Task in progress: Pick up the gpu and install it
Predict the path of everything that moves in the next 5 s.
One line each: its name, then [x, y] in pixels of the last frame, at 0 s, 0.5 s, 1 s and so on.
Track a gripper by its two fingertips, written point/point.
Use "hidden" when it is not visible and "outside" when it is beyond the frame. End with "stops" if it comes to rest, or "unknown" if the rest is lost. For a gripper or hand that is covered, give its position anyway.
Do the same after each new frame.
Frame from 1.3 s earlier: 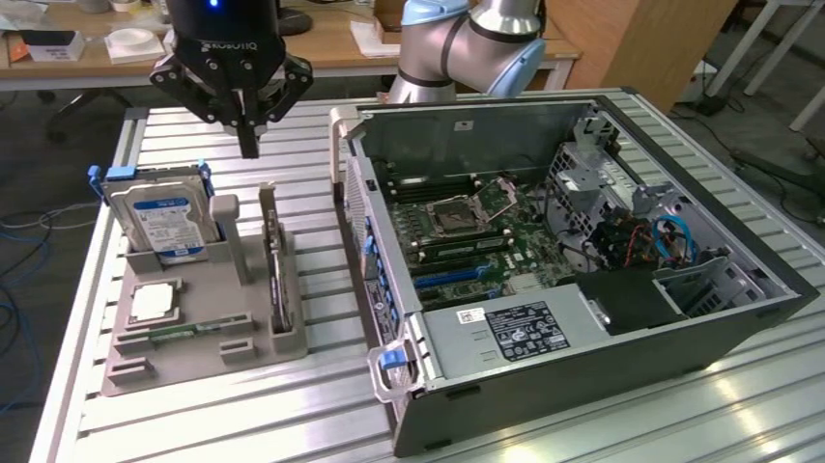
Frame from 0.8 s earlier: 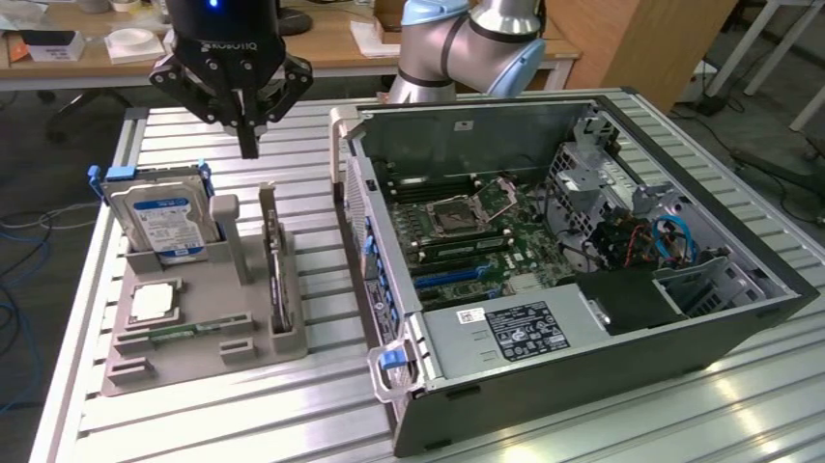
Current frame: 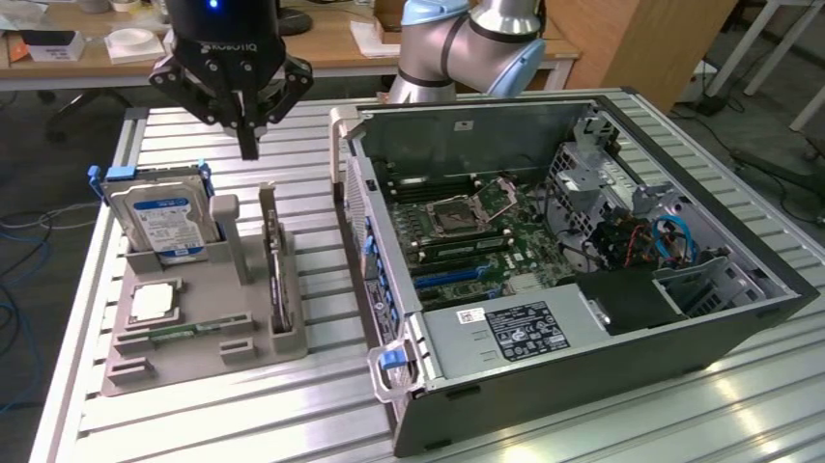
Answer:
gripper: [251, 160]/[251, 160] [255, 161]/[248, 162] [265, 162]/[238, 163] [274, 162]/[227, 164] [274, 162]/[227, 166] [274, 164]/[227, 168] [274, 167]/[227, 171] [275, 169]/[227, 173] [275, 173]/[228, 177] stops

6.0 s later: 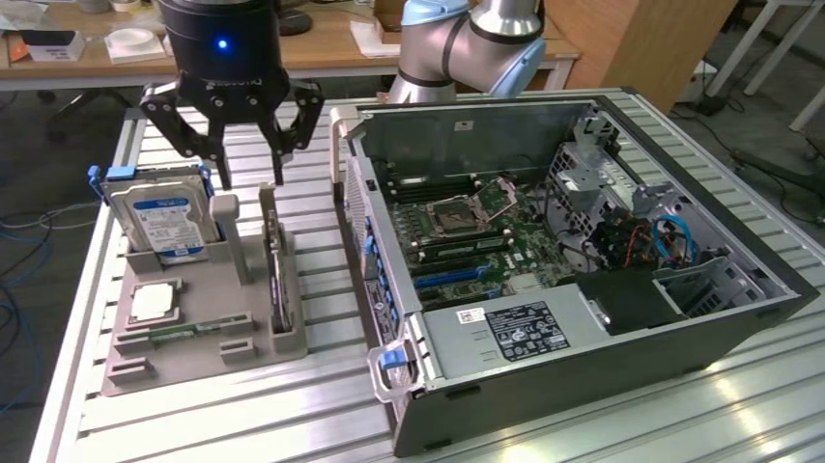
gripper: [277, 185]/[231, 190] [277, 188]/[231, 192] [278, 191]/[232, 195] [278, 193]/[233, 198] [279, 196]/[233, 200] [279, 198]/[234, 203] [279, 201]/[235, 206] [280, 204]/[235, 209] [280, 207]/[236, 211] stops

